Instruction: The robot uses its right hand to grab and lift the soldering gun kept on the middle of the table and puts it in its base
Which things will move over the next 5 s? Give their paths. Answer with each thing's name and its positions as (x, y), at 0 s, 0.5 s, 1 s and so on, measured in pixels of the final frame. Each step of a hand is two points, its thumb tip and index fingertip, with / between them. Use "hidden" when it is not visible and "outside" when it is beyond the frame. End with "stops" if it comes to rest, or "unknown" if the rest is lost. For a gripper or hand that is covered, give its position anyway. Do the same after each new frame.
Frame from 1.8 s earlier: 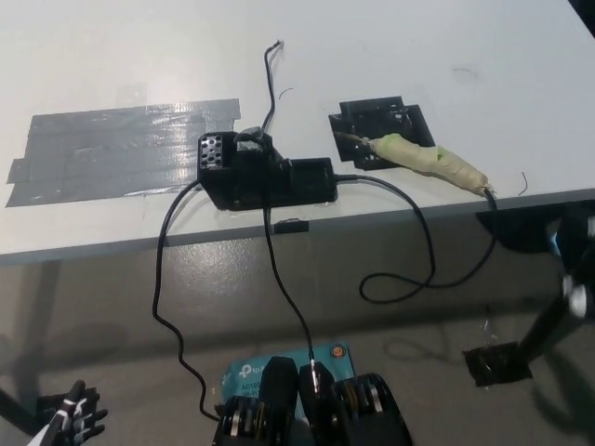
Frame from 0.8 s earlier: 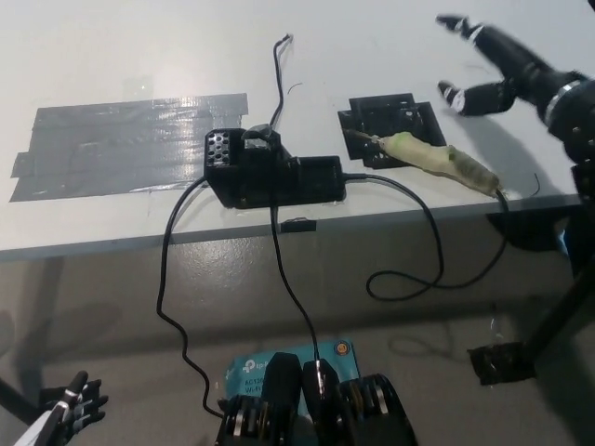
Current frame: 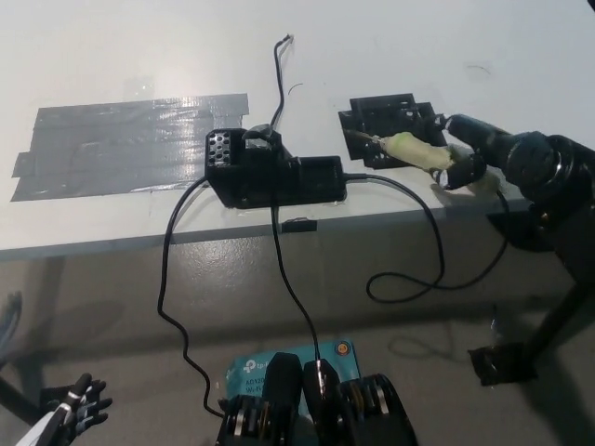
soldering iron with tape-wrapped handle: (430, 160) (420, 161) (420, 164) (418, 161) (417, 159) (419, 161) (419, 163) (418, 164) (418, 165) (424, 171) (459, 175)
left robot hand: (87, 376)/(104, 385) (102, 379)/(118, 387) (109, 378)/(125, 385) (117, 375)/(133, 381) (126, 374)/(143, 380) (137, 377)/(154, 384) (143, 375)/(161, 381) (147, 374)/(167, 380) (151, 374)/(170, 381) (149, 377)/(168, 385) (146, 382)/(166, 391)
right robot hand: (434, 174)/(417, 125) (426, 194)/(421, 140) (433, 197)/(430, 149) (430, 184)/(426, 141) (429, 176)/(422, 137) (430, 181)/(421, 138) (430, 188)/(421, 139) (429, 189)/(422, 144) (428, 188)/(419, 146) (437, 195)/(427, 151) (474, 198)/(467, 157)

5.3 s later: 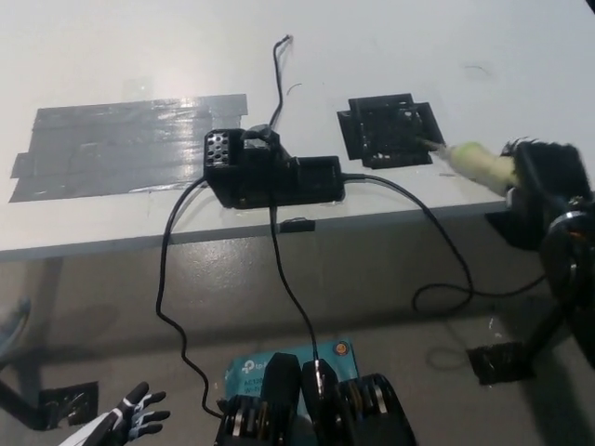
soldering iron with tape-wrapped handle: (496, 172) (482, 145) (460, 137) (421, 107) (386, 92) (382, 100) (388, 99) (382, 91) (377, 96) (367, 104) (358, 112)
left robot hand: (144, 386)/(165, 395) (141, 396)/(161, 406) (138, 402)/(158, 413) (138, 402)/(157, 414) (139, 402)/(158, 413) (141, 400)/(159, 411) (143, 400)/(161, 410) (145, 400)/(163, 409) (150, 394)/(166, 402) (154, 389)/(171, 397) (158, 387)/(175, 396)
right robot hand: (510, 193)/(504, 151) (500, 172)/(492, 127) (477, 164)/(466, 120) (445, 132)/(429, 87) (418, 112)/(391, 68) (417, 112)/(384, 73) (424, 110)/(390, 72) (418, 103)/(386, 64) (412, 108)/(380, 70) (403, 114)/(370, 77) (394, 122)/(361, 87)

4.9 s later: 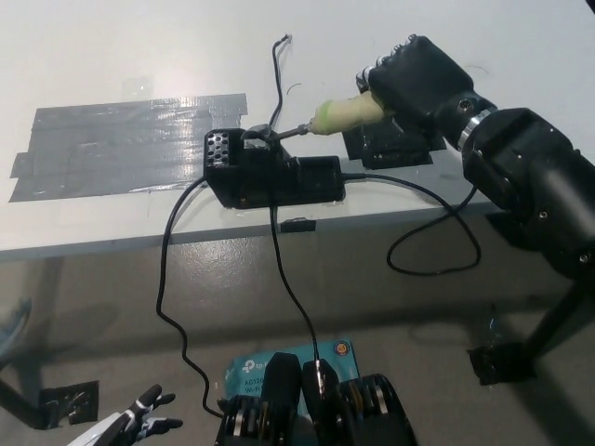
soldering iron with tape-wrapped handle: (358, 111) (359, 119) (340, 125) (329, 122) (320, 118) (314, 119) (313, 118) (321, 116) (324, 115) (322, 115) (317, 116)
left robot hand: (157, 388)/(174, 397) (162, 384)/(178, 392) (163, 382)/(178, 390) (171, 381)/(187, 389) (179, 380)/(195, 387) (181, 380)/(197, 387) (183, 380)/(198, 387) (181, 382)/(196, 390) (178, 387)/(193, 395) (174, 393)/(188, 402) (164, 393)/(180, 403)
right robot hand: (394, 120)/(361, 85) (393, 129)/(363, 96) (371, 137)/(343, 105) (358, 134)/(330, 103) (346, 131)/(316, 98) (335, 135)/(303, 100) (303, 142)/(265, 96) (273, 150)/(274, 88) (277, 157)/(293, 85) (403, 238)/(411, 164) (545, 376)/(549, 315)

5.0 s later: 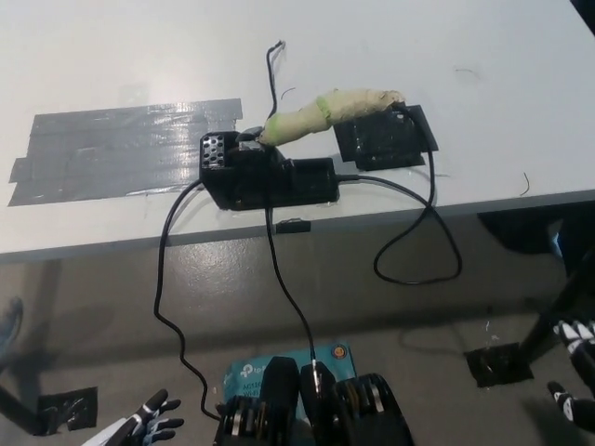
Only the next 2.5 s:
left robot hand: (164, 393)/(179, 402) (144, 391)/(161, 401) (112, 384)/(130, 394) (107, 381)/(125, 391) (109, 371)/(126, 382) (109, 368)/(126, 378)
right robot hand: (552, 386)/(556, 326) (548, 395)/(560, 338) (544, 389)/(559, 340) (546, 383)/(558, 333) (550, 377)/(559, 325) (546, 380)/(555, 327)

